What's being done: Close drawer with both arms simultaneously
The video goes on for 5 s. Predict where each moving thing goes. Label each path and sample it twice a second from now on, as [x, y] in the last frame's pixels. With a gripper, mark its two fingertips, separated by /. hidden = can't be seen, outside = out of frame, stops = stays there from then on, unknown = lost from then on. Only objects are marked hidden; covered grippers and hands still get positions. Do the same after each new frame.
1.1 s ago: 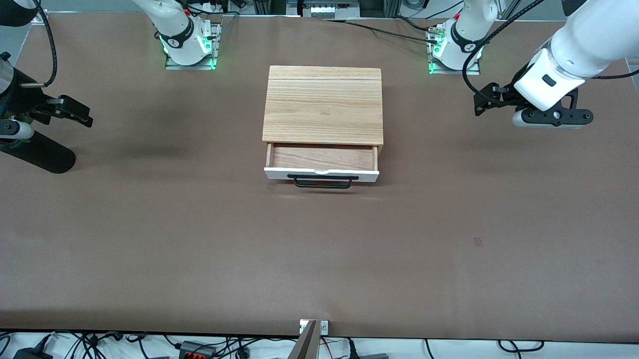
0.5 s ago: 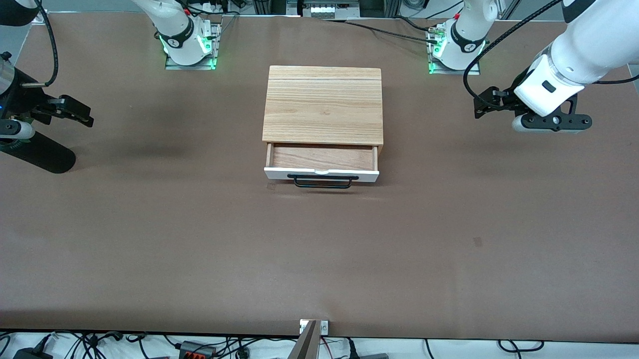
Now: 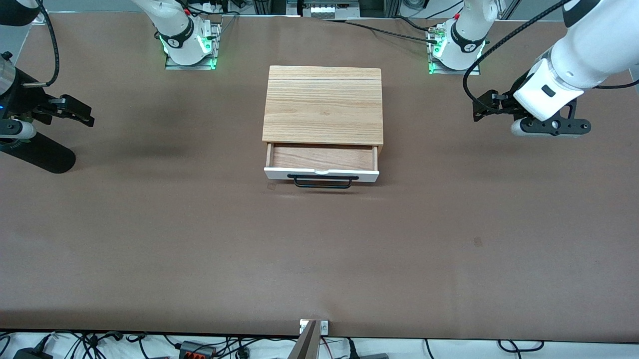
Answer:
white-front wooden drawer: [323, 144] [323, 144] [323, 144] [323, 144] [323, 144] [323, 144] [323, 144] [323, 140] [323, 134] [323, 126] [323, 121]
robot's left gripper: [474, 119]/[511, 120] [462, 130]/[497, 132] [427, 150]/[459, 155] [400, 177]/[429, 183] [381, 192]/[410, 198] [372, 188]/[400, 195] [372, 181]/[400, 188] [371, 176]/[398, 183] [367, 169]/[394, 177] [370, 158]/[397, 166] [370, 154]/[397, 162]
robot's right gripper: [53, 121]/[91, 123] [61, 111]/[99, 113] [114, 119]/[150, 115] [179, 180]/[207, 176] [229, 201]/[254, 205] [255, 200]/[280, 205] [260, 188]/[285, 193] [260, 180]/[285, 185] [259, 170]/[285, 174] [263, 158]/[289, 161] [263, 152]/[289, 155]

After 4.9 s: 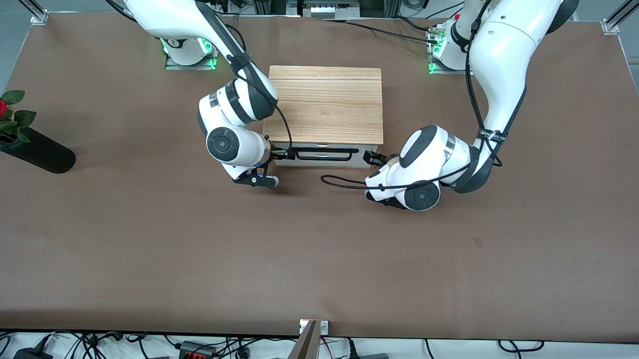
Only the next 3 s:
robot's left gripper: [370, 154]/[397, 162] [366, 156]/[392, 163] [377, 176]/[405, 183] [442, 173]/[475, 177] [494, 131]/[536, 132] [481, 132]/[520, 133] [475, 111]/[513, 108]
robot's right gripper: [263, 153]/[289, 155] [263, 152]/[290, 155] [222, 163]/[253, 165] [114, 160]/[150, 156] [66, 128]/[104, 124] [57, 136]/[95, 132] [31, 111]/[72, 111]

